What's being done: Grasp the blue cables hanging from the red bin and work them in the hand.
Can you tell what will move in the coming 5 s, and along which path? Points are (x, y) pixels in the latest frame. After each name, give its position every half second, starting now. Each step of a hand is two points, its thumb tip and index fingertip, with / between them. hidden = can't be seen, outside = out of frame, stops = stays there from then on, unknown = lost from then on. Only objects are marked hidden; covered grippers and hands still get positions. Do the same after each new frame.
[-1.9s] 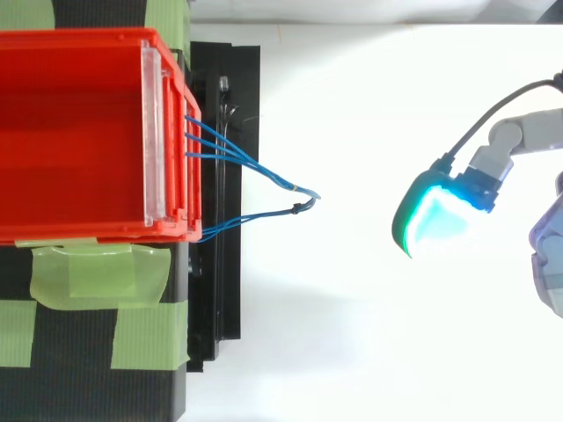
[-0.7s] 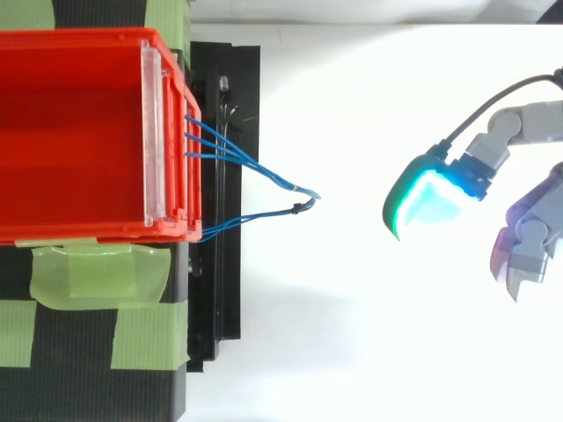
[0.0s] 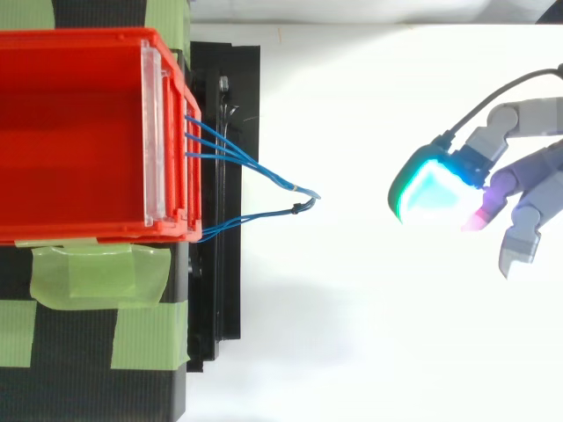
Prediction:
five-fingered robot hand: (561, 277)/(415, 225) (561, 259)/(431, 230) (529, 193)/(399, 154) (484, 173)/(364, 118) (455, 194)/(343, 119) (408, 233)/(313, 156) (383, 254)/(284, 171) (392, 252)/(289, 164) (401, 230)/(301, 135) (389, 228)/(296, 132) (348, 249)/(268, 158)

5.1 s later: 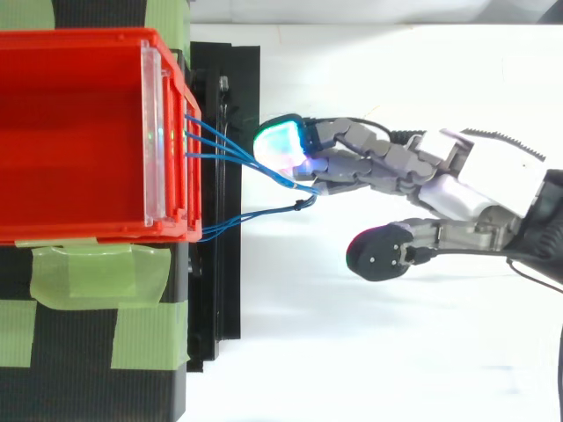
blue cable bundle: (255, 177) (254, 180) (252, 193) (252, 191) (252, 200) (255, 213) (265, 226) (287, 240) (304, 238) (311, 218) (323, 205)
five-fingered robot hand: (339, 253)/(262, 164) (332, 273)/(256, 178) (301, 318)/(221, 195) (294, 316)/(220, 203) (287, 319)/(219, 221) (289, 329)/(223, 238) (290, 332)/(223, 247) (291, 336)/(225, 260) (299, 338)/(242, 285) (316, 324)/(278, 308) (329, 286)/(293, 277)

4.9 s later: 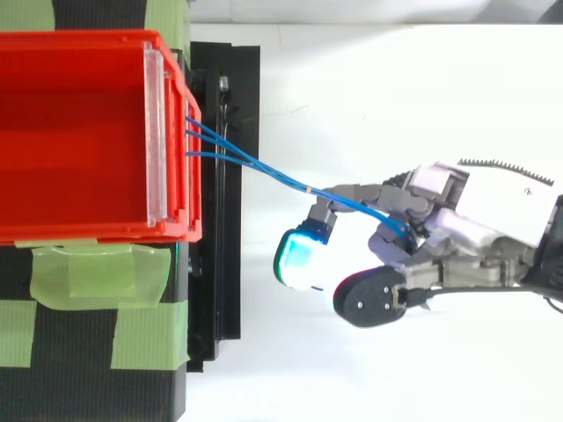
blue cable bundle: (322, 207) (329, 193) (345, 175) (348, 171) (346, 174) stops
five-fingered robot hand: (326, 293)/(294, 284) (338, 260)/(292, 249) (361, 225)/(317, 216) (368, 218)/(323, 210) (365, 225)/(315, 216) (363, 231)/(311, 221) (363, 231)/(313, 222) (360, 232)/(313, 223) stops

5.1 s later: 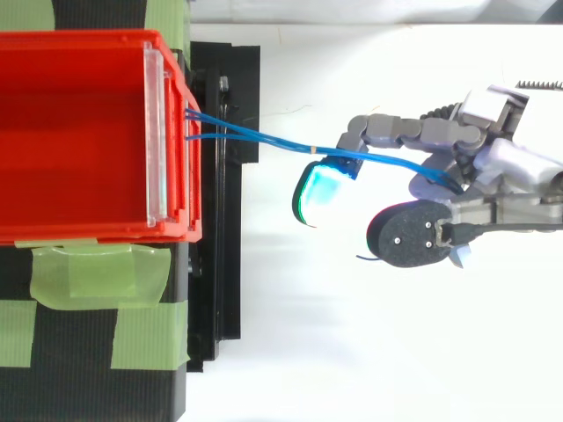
blue cable bundle: (345, 177) (345, 177) (345, 177) (346, 171) (352, 145) (363, 123) (367, 107) (357, 79) (356, 70) (357, 79) (356, 73)
five-fingered robot hand: (357, 231)/(314, 223) (357, 231)/(314, 224) (357, 232)/(316, 226) (358, 221)/(328, 221) (365, 168)/(342, 172) (365, 131)/(353, 137) (362, 118)/(351, 116) (334, 79)/(313, 62) (328, 58)/(310, 53) (319, 84)/(326, 96) (317, 76)/(323, 86)

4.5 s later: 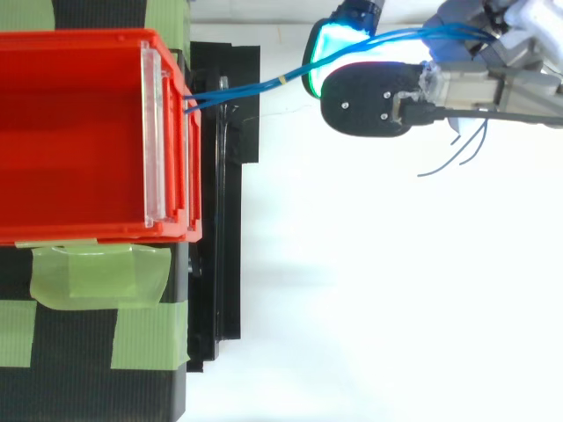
blue cable bundle: (357, 79) (356, 73) (354, 66) (348, 56) (350, 50) (349, 52) (353, 85) (355, 114) (355, 119) stops
five-fingered robot hand: (319, 84)/(326, 96) (317, 76)/(323, 86) (315, 68)/(320, 77) (298, 57)/(300, 57) (286, 37)/(295, 40) (281, 39)/(287, 42) (289, 83)/(291, 82) (295, 120)/(295, 116) (294, 126)/(299, 124) (293, 131)/(300, 129) (291, 130)/(293, 126)

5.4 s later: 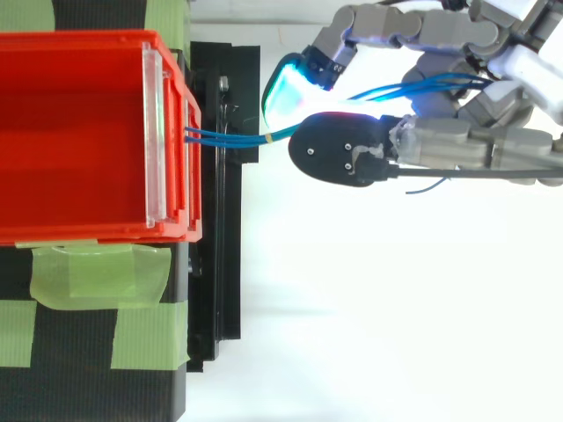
blue cable bundle: (354, 122) (348, 120) (351, 125) (350, 125) (349, 126) (351, 139) (352, 153) (351, 160) (350, 166) (350, 176) (350, 179)
five-fingered robot hand: (291, 129)/(280, 125) (283, 126)/(263, 121) (282, 129)/(260, 124) (283, 129)/(258, 122) (284, 129)/(256, 120) (285, 166)/(256, 133) (289, 198)/(258, 150) (290, 208)/(259, 161) (291, 217)/(264, 171) (293, 218)/(279, 190) (293, 209)/(289, 199)

